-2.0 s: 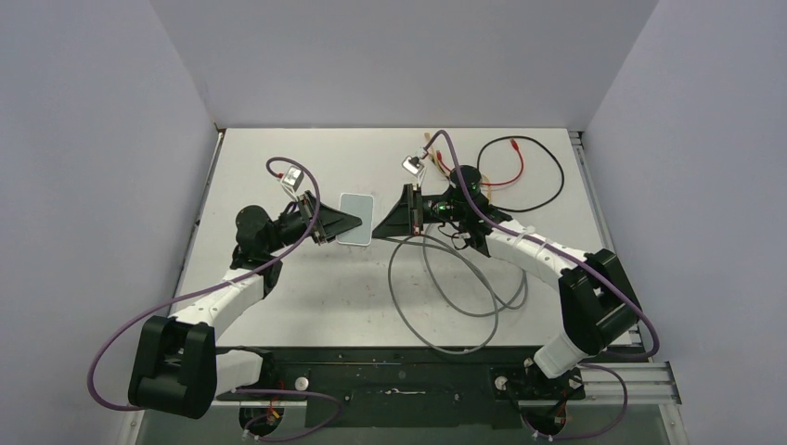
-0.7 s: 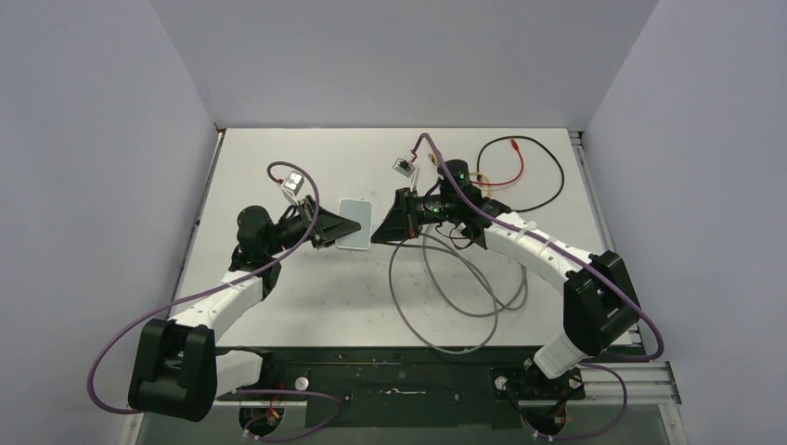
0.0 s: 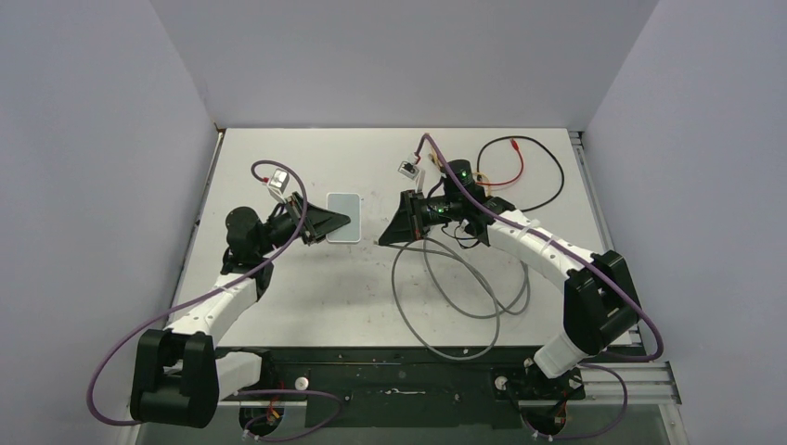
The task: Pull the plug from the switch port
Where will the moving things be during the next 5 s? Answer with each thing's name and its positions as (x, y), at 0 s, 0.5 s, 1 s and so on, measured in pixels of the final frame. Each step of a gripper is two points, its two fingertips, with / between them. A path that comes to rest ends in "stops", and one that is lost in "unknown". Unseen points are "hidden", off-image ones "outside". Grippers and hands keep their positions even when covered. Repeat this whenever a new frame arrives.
small grey-white network switch: (344, 218) (344, 227) (346, 256) (348, 275) (349, 283) stops
grey ethernet cable: (459, 291) (459, 284) (460, 277) (461, 277) (461, 277) (455, 265) (449, 253) (433, 229) (422, 211) (426, 205) (428, 204)
robot's left gripper: (348, 219)/(348, 217) (348, 229)/(349, 226) (348, 265)/(352, 261) (349, 278)/(355, 275) (333, 285)/(349, 276) (304, 266)/(336, 252) (302, 261)/(334, 248) (304, 263)/(335, 250) stops
robot's right gripper: (379, 242)/(380, 241) (383, 226)/(384, 225) (394, 209)/(395, 209) (396, 208)/(398, 208) (398, 207)/(399, 207) (399, 206)/(400, 206) (392, 179)/(393, 178) (373, 134)/(375, 134) (379, 109)/(380, 109) (409, 105)/(411, 105) (429, 106)/(431, 107)

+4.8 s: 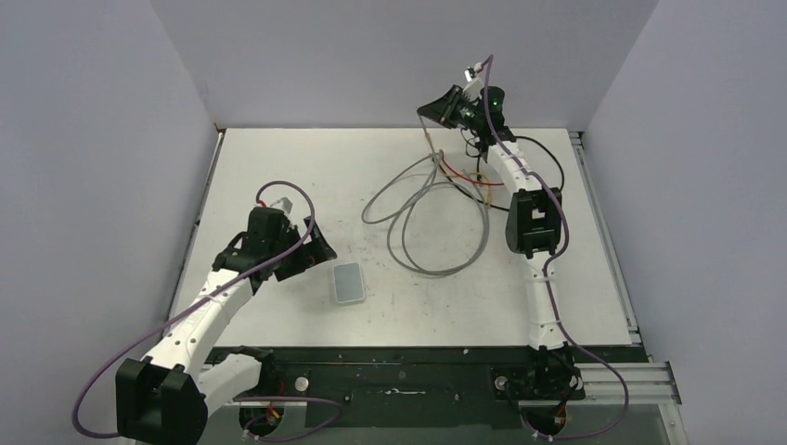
grey ethernet cable: (427, 205) (432, 203) (430, 205) (430, 205) (430, 205) (430, 205) (433, 202) (438, 196) stops
yellow-orange cable: (462, 171) (467, 171) (467, 171) (467, 171) (467, 171) (467, 171) (469, 169) (472, 165) stops
robot's left gripper: (304, 268)/(334, 254) (320, 260)/(347, 248) (341, 247)/(366, 237) (343, 246)/(367, 237) (343, 248)/(367, 238) (339, 253)/(366, 243) (335, 250)/(362, 240) (321, 247)/(348, 235) (285, 243)/(312, 225) (266, 252)/(293, 234) (262, 253)/(295, 241)
robot's right gripper: (419, 110)/(420, 111) (438, 104)/(439, 105) (440, 118)/(444, 122) (441, 125)/(457, 135) (440, 129)/(463, 140) (408, 251)/(436, 246) (405, 287)/(430, 273) (406, 269)/(433, 253) (410, 263)/(437, 247) (408, 258)/(435, 243) (443, 232)/(476, 228)

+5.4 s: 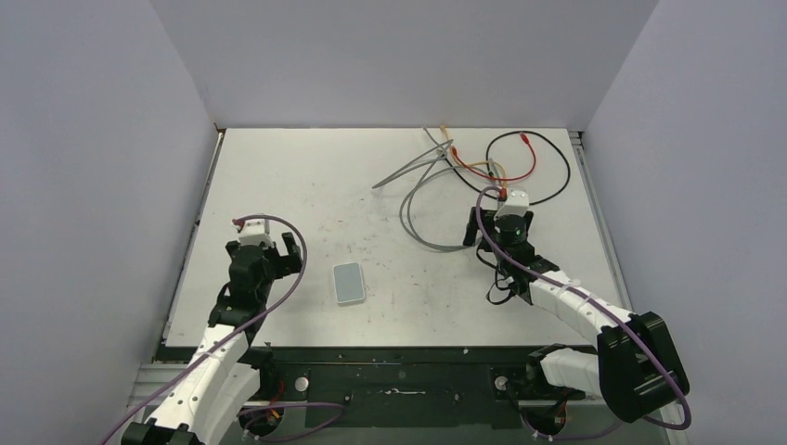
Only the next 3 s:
robot's left gripper: (261, 252)/(297, 247) (258, 254)/(294, 250) (261, 242)/(297, 241) (257, 230)/(292, 225) stops
robot's right gripper: (470, 225)/(504, 228) (501, 231)/(536, 239) (511, 234)/(545, 241) (520, 228)/(553, 237) stops

